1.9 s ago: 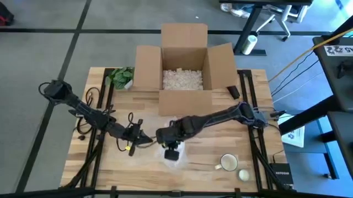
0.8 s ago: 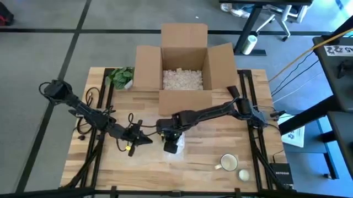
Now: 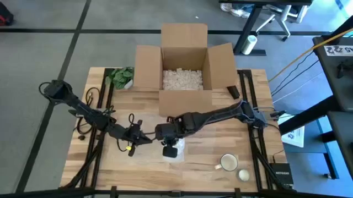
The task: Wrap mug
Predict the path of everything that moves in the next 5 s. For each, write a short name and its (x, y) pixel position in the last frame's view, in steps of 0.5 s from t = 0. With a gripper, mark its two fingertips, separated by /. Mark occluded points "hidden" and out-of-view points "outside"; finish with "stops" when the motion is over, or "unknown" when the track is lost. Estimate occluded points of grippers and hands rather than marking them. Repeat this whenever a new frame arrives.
left gripper: (153, 142)/(153, 141) (150, 146)/(150, 144) (144, 139)/(144, 138) (135, 134)/(135, 133) (133, 135)/(133, 133) (131, 136)/(131, 132) (129, 135)/(129, 132) (129, 136)/(128, 135) (134, 136)/(133, 134) (139, 136)/(139, 134) (141, 135)/(141, 133)

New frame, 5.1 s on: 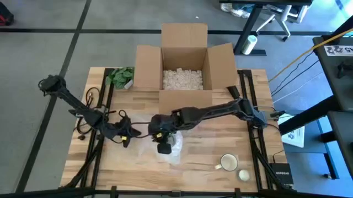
bubble wrap sheet: (153, 137) (154, 136) (156, 136) (156, 136) (155, 136) (154, 136) (153, 135) (153, 134) (158, 131) (161, 129) (161, 129)
left gripper: (142, 134)/(141, 133) (145, 131)/(144, 130) (147, 129)/(146, 128) (147, 127)/(146, 125) (141, 127)/(141, 125) (134, 134)/(134, 132) (136, 131)/(135, 129) (142, 122)/(141, 120) (146, 118)/(145, 116) stops
right gripper: (164, 138)/(164, 135) (164, 140)/(163, 137) (164, 140)/(163, 137) (163, 139)/(163, 136) (163, 138)/(163, 136) (163, 138)/(163, 135) (162, 139)/(163, 137) (163, 141)/(164, 138) (170, 138)/(170, 136) (173, 132)/(174, 129) (174, 130)/(176, 127)

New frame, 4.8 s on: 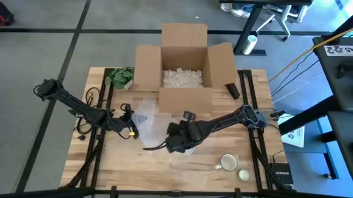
green mug: hidden (179, 133) (179, 135) (176, 136) (173, 137) (168, 138) hidden hidden hidden hidden hidden
right gripper: (172, 130)/(174, 128) (176, 131)/(180, 127) (196, 150)/(199, 144) (189, 142)/(191, 138) (182, 135)/(183, 132) (168, 135)/(169, 132) (161, 136)/(162, 133) (162, 139)/(163, 130) (164, 143)/(165, 127) stops

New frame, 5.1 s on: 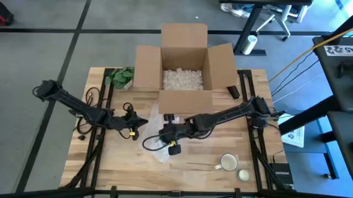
bubble wrap sheet: (159, 134) (159, 134) (164, 134) (165, 135) (165, 136) (165, 136) (165, 136) (165, 136) (167, 137) stops
left gripper: (149, 122)/(148, 120) (149, 122)/(148, 120) (149, 122)/(149, 120) (151, 124)/(151, 123) (154, 135)/(154, 133) (153, 133)/(153, 132) (151, 132)/(151, 130) (147, 131)/(147, 129) (144, 132)/(143, 131) (146, 135)/(145, 134) (152, 141)/(152, 139)
right gripper: (166, 144)/(164, 128) (165, 143)/(164, 128) (171, 147)/(170, 132) (171, 153)/(174, 140) (168, 154)/(170, 145) (168, 149)/(169, 142) (167, 145)/(169, 139) (165, 136)/(167, 133) (165, 135)/(166, 132) (167, 135)/(168, 132) (169, 136)/(169, 133)

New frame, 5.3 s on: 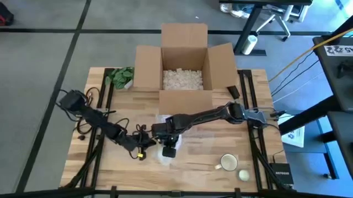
left gripper: (157, 144)/(156, 142) (157, 142)/(157, 141) (158, 141)/(157, 140) (153, 136)/(153, 135) (155, 135)/(154, 133) (159, 136)/(159, 134) (163, 137)/(163, 134) (166, 138)/(166, 135) stops
right gripper: (168, 138)/(168, 135) (169, 136)/(169, 133) (169, 134)/(169, 131) (169, 130)/(170, 127) (169, 136)/(169, 133) (168, 139)/(169, 136) (167, 142)/(168, 139) stops

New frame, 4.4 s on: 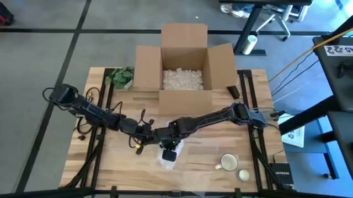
left gripper: (165, 139)/(165, 136) (166, 138)/(166, 135) (166, 139)/(167, 135) (166, 140)/(167, 136) (167, 140)/(168, 137) (161, 140)/(162, 137) (154, 140)/(155, 138) (159, 146)/(160, 143) (162, 146)/(163, 143) stops
right gripper: (167, 144)/(168, 140) (166, 144)/(168, 141) (166, 144)/(167, 141) (166, 142)/(167, 139) (162, 142)/(163, 139) (162, 144)/(163, 140) (161, 145)/(162, 141) (160, 146)/(161, 142) (163, 144)/(164, 141) stops

